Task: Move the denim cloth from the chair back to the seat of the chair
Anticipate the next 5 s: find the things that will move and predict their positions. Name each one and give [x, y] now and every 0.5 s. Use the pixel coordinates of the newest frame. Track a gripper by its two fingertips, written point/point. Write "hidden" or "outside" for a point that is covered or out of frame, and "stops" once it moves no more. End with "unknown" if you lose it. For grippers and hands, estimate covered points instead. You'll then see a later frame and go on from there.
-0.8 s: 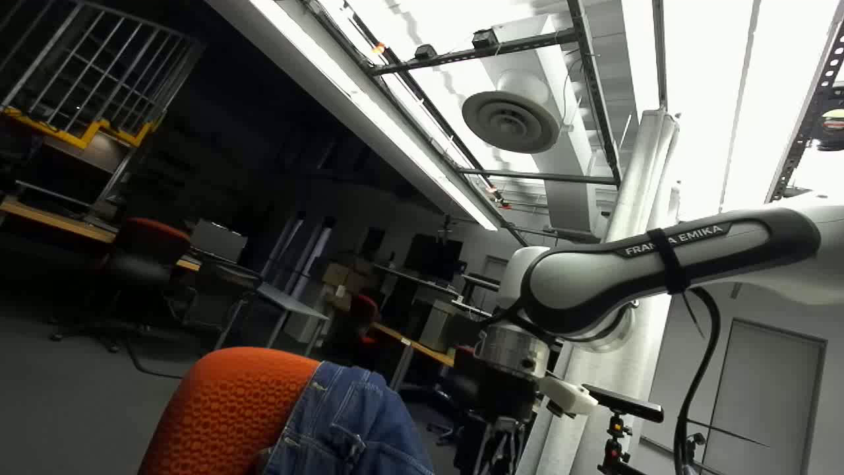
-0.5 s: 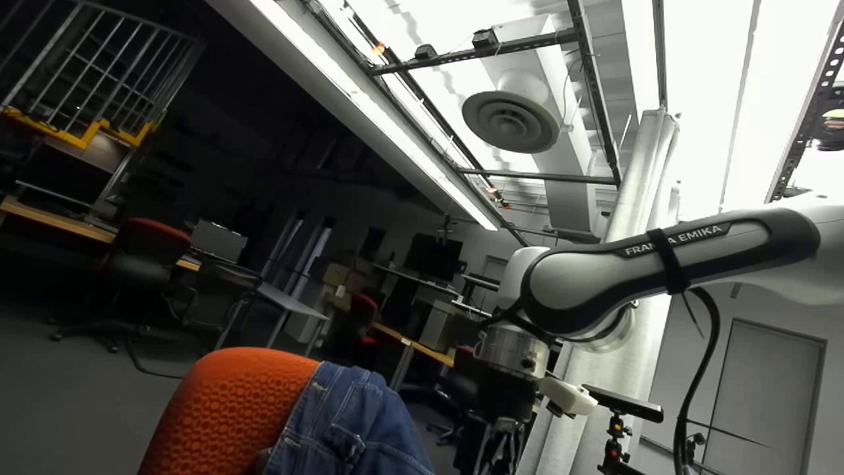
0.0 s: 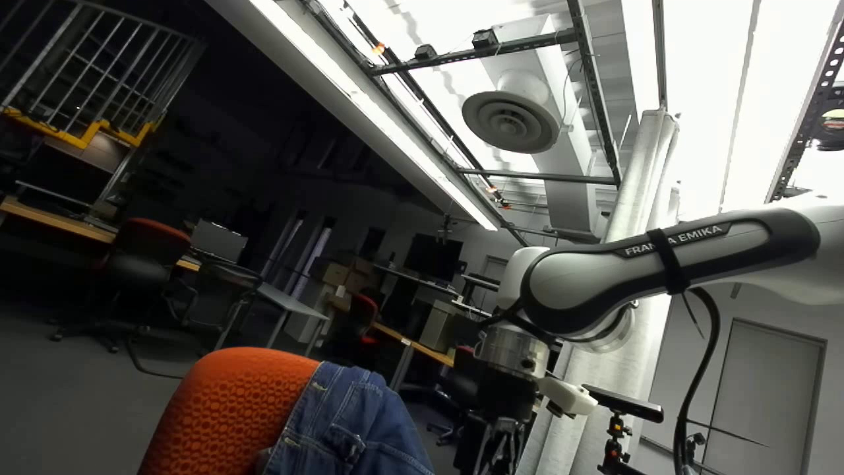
gripper: outside outside [454, 471]/[419, 474] [439, 461]/[403, 462] [426, 469]/[390, 473] outside outside/[284, 474] [306, 465]/[260, 453] [305, 463]/[261, 449] [306, 469]/[269, 458] [294, 464]/[281, 460]

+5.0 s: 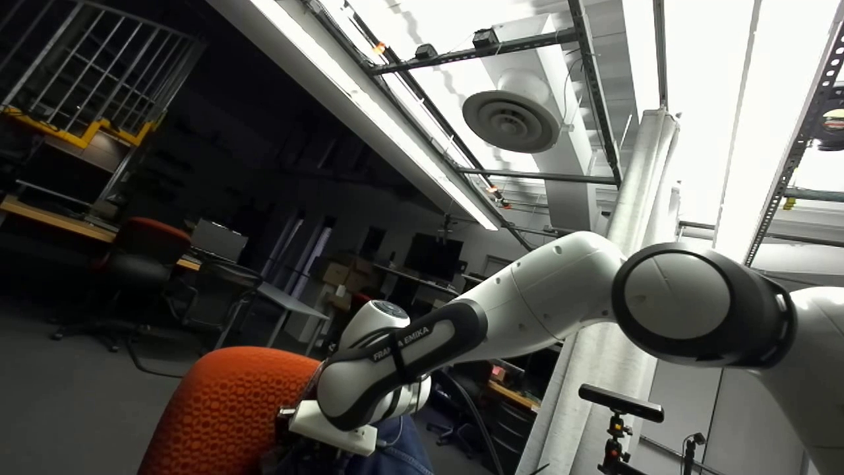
blue denim cloth: [348, 427] [339, 432] [332, 436] [334, 434] hidden hidden hidden hidden hidden hidden hidden
gripper: [294, 464]/[281, 460] outside outside outside outside outside outside outside outside outside [342, 459]/[305, 474]

